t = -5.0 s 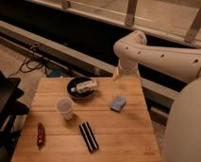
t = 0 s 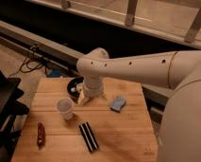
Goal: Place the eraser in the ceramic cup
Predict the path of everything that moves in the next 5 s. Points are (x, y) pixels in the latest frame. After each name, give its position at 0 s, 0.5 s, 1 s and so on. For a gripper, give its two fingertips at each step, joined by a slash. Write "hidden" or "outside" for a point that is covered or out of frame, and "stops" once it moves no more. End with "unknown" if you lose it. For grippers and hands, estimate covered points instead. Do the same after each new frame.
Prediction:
robot's right gripper: (82, 106)/(104, 100) (78, 109)/(100, 103) (75, 114)/(98, 106) (76, 118)/(99, 110) (82, 134)/(105, 130) (80, 136)/(103, 131) (79, 136)/(102, 132) (79, 136)/(101, 132) (77, 135)/(99, 130) (76, 136)/(96, 131) (81, 135)/(92, 132)

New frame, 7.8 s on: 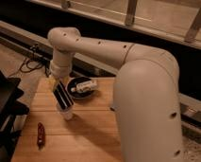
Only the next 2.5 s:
black and white striped eraser: (62, 94) (58, 91) (58, 94) (59, 95) (60, 96) (60, 98)
robot's right gripper: (59, 92)/(60, 91) (54, 87)/(55, 86) (53, 89)/(54, 89) (53, 89)/(54, 89) (55, 88)/(57, 87) (49, 95)/(60, 88)

